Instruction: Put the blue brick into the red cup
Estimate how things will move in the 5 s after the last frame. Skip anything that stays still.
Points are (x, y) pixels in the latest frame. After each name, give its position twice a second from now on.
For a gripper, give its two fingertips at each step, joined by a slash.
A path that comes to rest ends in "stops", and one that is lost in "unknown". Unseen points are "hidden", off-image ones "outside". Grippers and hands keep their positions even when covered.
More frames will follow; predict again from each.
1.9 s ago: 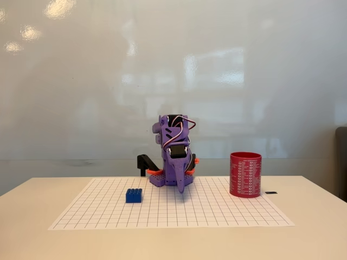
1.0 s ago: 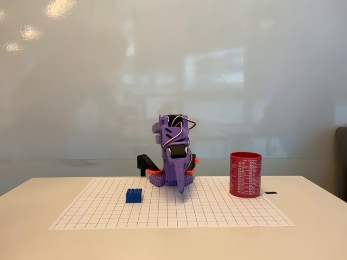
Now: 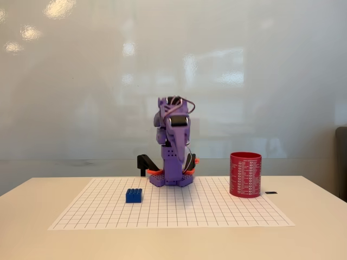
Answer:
blue brick: (134, 196) (134, 196) (134, 196) (134, 196) (134, 196) (134, 196) (128, 195) (119, 194) (149, 172) (188, 146) (227, 125)
gripper: (183, 164)/(183, 164) (137, 158)/(137, 158) (130, 167)/(130, 167) (131, 191)/(131, 191) (139, 187)/(137, 189) (143, 184)/(146, 201) (134, 191)/(134, 196) (127, 193)/(124, 196) (103, 157)/(98, 152) (168, 114)/(170, 105) (227, 131)/(234, 126)

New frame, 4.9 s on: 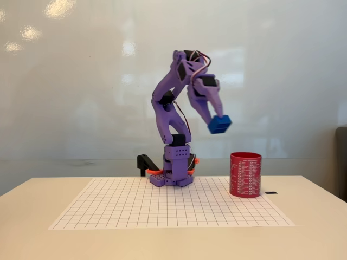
blue brick: (220, 124) (258, 127) (259, 132) (249, 138) (241, 143) hidden hidden hidden hidden hidden hidden
gripper: (217, 129)/(223, 123) (256, 132)/(266, 127) (257, 130)/(268, 125) (243, 140)/(254, 136) (234, 142)/(245, 141) (232, 140)/(260, 136) (235, 142)/(242, 140) (242, 144)/(242, 144) (216, 151)/(216, 151) (164, 98)/(164, 98) (168, 93)/(168, 93)

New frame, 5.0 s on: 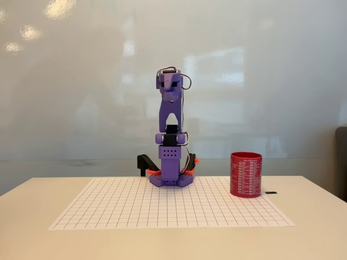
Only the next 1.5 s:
gripper: (168, 93)/(168, 93) (181, 156)/(181, 156) (179, 184)/(179, 184) (174, 189)/(174, 189)

